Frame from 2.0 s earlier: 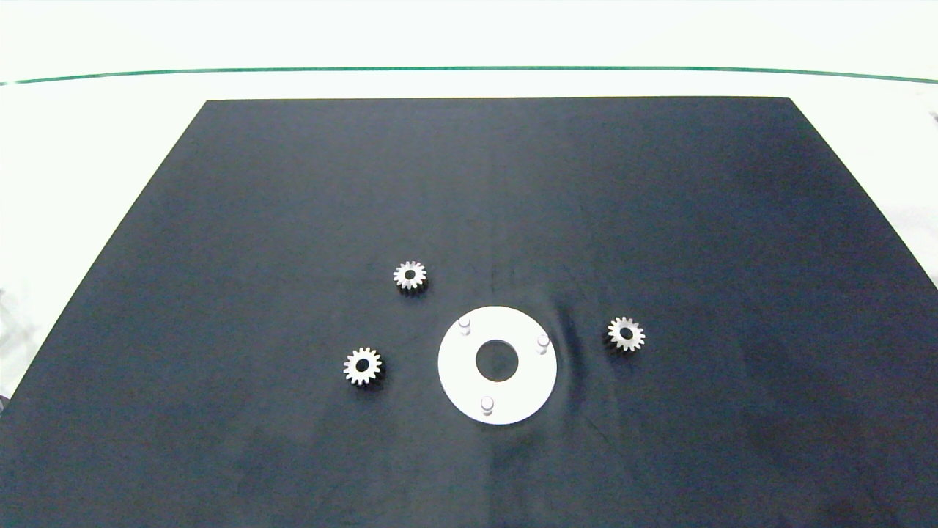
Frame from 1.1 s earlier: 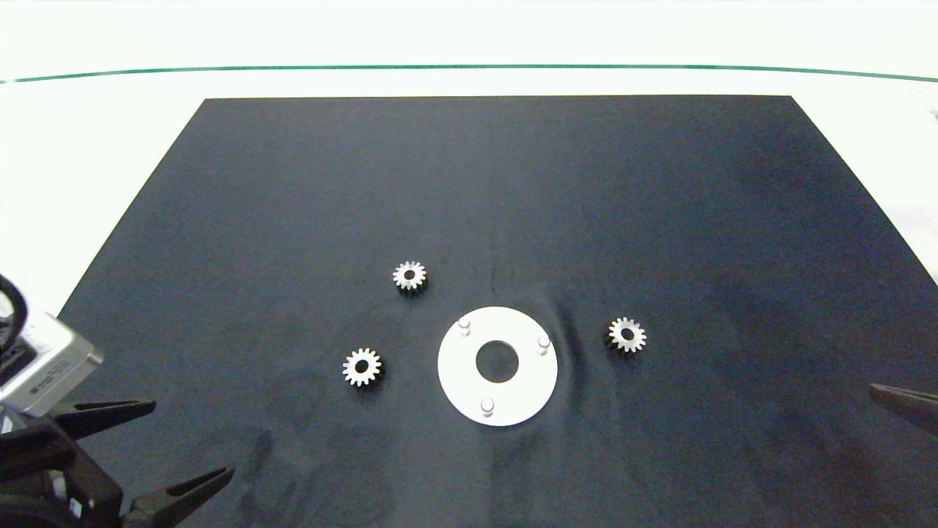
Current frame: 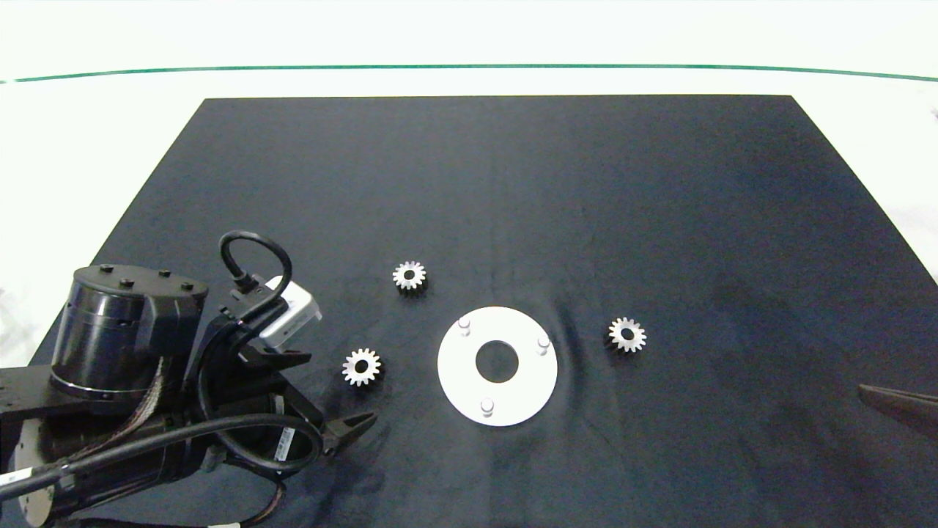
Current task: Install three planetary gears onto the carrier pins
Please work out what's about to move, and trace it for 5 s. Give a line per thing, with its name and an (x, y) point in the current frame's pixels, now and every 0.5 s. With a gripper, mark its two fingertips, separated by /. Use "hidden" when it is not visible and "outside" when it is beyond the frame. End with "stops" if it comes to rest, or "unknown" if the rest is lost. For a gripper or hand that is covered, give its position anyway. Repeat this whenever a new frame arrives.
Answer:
small silver gear: (362, 367) (362, 367) (362, 367) (362, 367) (362, 367) (361, 366) (361, 366) (362, 368) (363, 370) (387, 395) (410, 419)
robot's left gripper: (304, 355)/(369, 408) (319, 345)/(384, 391) (324, 345)/(388, 389) (328, 347)/(383, 385) (335, 349)/(380, 380) (340, 353)/(376, 378) (344, 357)/(370, 375) (350, 361)/(366, 372) (358, 367)/(370, 377) (354, 385)/(367, 397) (398, 408)/(411, 425)

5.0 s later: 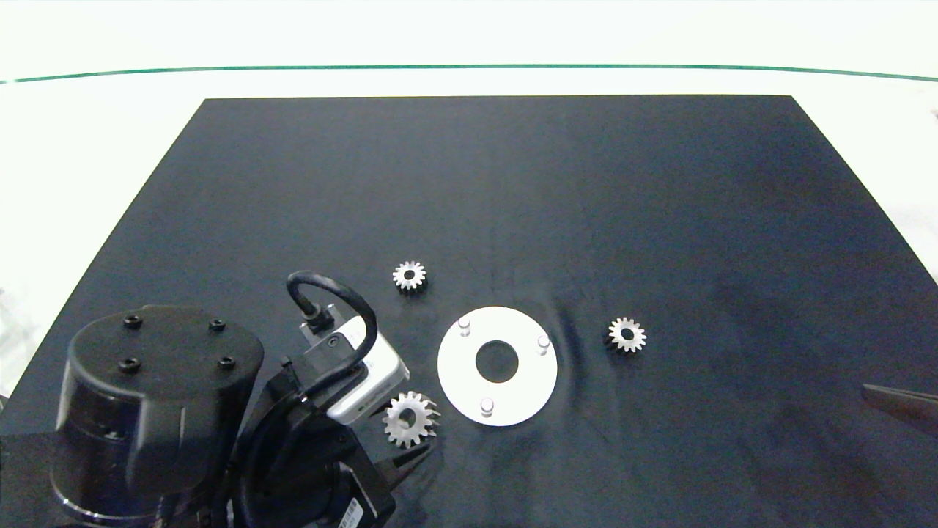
small silver gear: (410, 419) (483, 394) (490, 408) stops
robot's left gripper: (398, 408)/(411, 425) (474, 381)/(488, 398) (481, 394)/(493, 413) (473, 390)/(484, 408) (479, 389)/(490, 406) (478, 395)/(488, 412) (485, 394)/(495, 410) (484, 395)/(495, 412) (476, 393)/(486, 409) (474, 396)/(484, 412) (456, 362)/(509, 446)
robot's right gripper: (867, 386)/outside (874, 378)/outside (881, 371)/outside (895, 366)/outside (902, 375)/outside (904, 375)/outside (903, 377)/outside stops

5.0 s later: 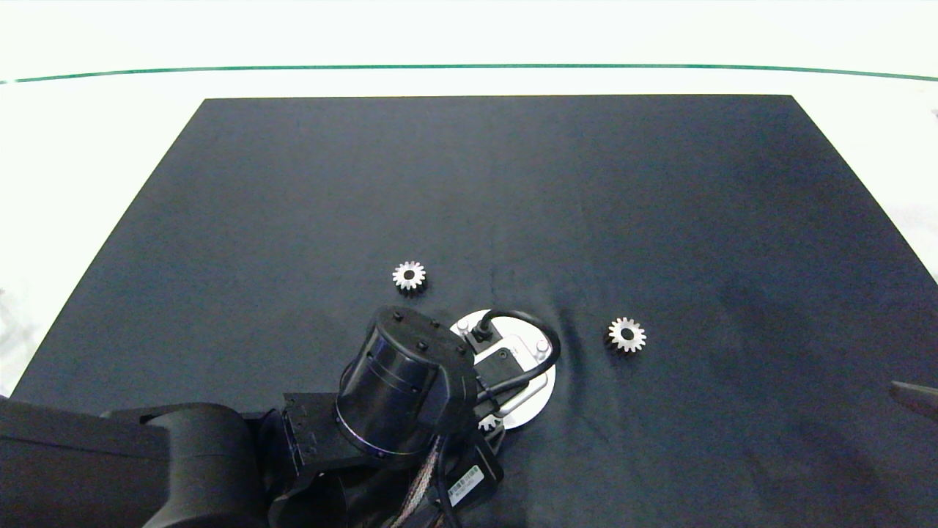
robot's left gripper: (456, 362)/(509, 446) (444, 346)/(506, 421) (400, 287)/(473, 338) (417, 272)/(492, 308) (417, 260)/(487, 289) (386, 258)/(454, 284) (382, 261)/(449, 286) (386, 263)/(452, 287) (390, 266)/(448, 288) (393, 270)/(441, 288) (399, 272)/(436, 286)

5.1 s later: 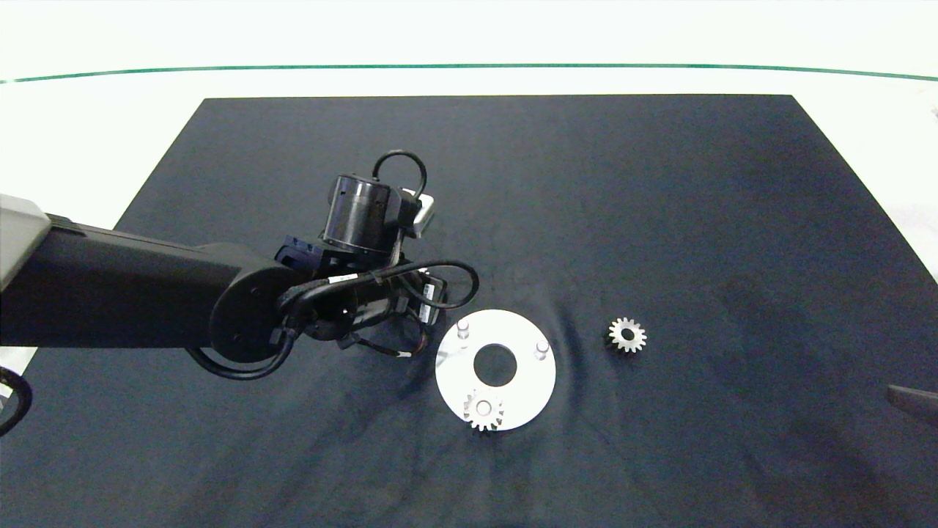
small silver gear: hidden hidden hidden (419, 273) (427, 301) (450, 315) (462, 316) (460, 319) (459, 323) stops
robot's left gripper: (400, 273)/(435, 286) (406, 276)/(431, 285) (411, 279)/(426, 285) (409, 273)/(424, 279) (411, 297)/(428, 306) (444, 306)/(461, 316) (455, 312)/(472, 322) (449, 312)/(465, 321) (452, 313)/(467, 323) (452, 318)/(467, 328) (425, 305)/(494, 348)
robot's right gripper: (896, 386)/outside (896, 386)/outside (897, 386)/outside (897, 387)/outside (895, 390)/outside (906, 392)/outside (911, 424)/outside stops

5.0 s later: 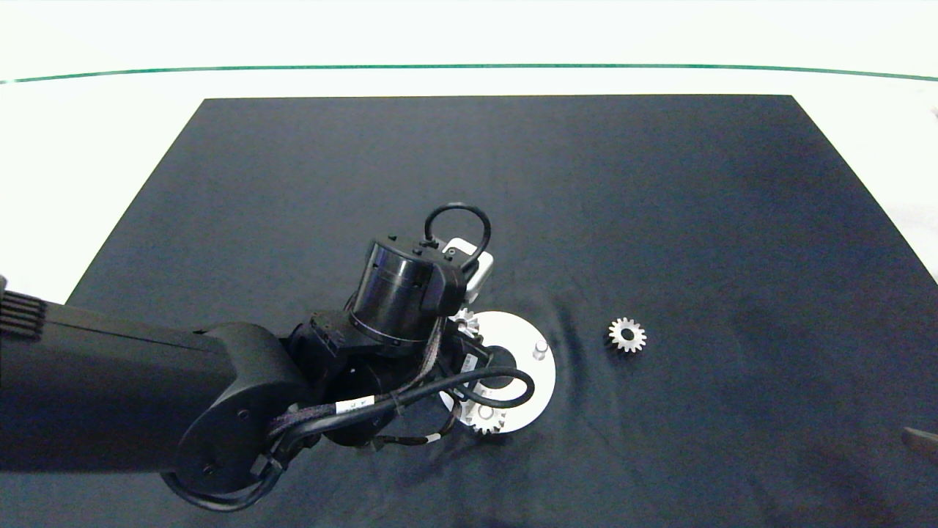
robot's left gripper: (425, 305)/(494, 348) (420, 296)/(491, 338) (353, 249)/(439, 285) (171, 194)/(285, 213) (25, 181)/(158, 194) outside/(123, 198) outside/(110, 209) outside/(102, 222) outside/(98, 231) outside/(95, 239) outside/(92, 237)
robot's right gripper: (914, 430)/outside (915, 426)/outside (890, 406)/outside (816, 391)/(890, 359) (741, 360)/(805, 326) (680, 372)/(730, 324) (626, 351)/(675, 303) (608, 358)/(655, 310) (602, 355)/(650, 307) (598, 350)/(642, 306) (601, 347)/(637, 310)

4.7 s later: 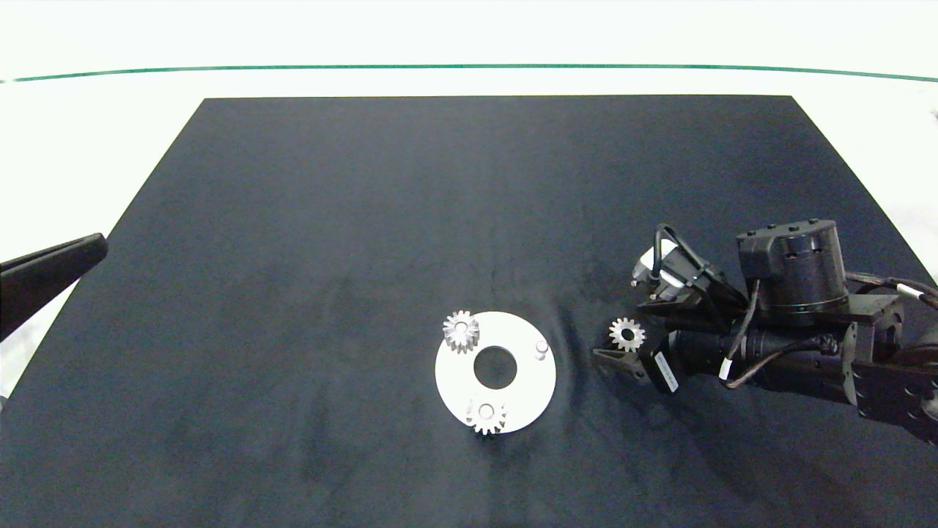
small silver gear: (626, 336) (626, 336) (626, 335) (627, 334) (635, 341) (642, 342) (601, 317) (571, 337) (557, 338) (547, 340) (544, 343)
robot's left gripper: outside/(95, 239) outside/(92, 237) outside/(90, 237) outside/(86, 237) outside/(88, 244) outside/(78, 251) outside/(68, 262) outside/(55, 262) outside/(52, 263) stops
robot's right gripper: (600, 347)/(640, 307) (604, 348)/(635, 314) (608, 345)/(633, 320) (612, 341)/(629, 323) (617, 340)/(627, 329) (626, 346)/(638, 334) (583, 321)/(596, 309) (559, 343)/(571, 330) (545, 341)/(558, 328) (535, 346)/(547, 333) (524, 358)/(553, 328)

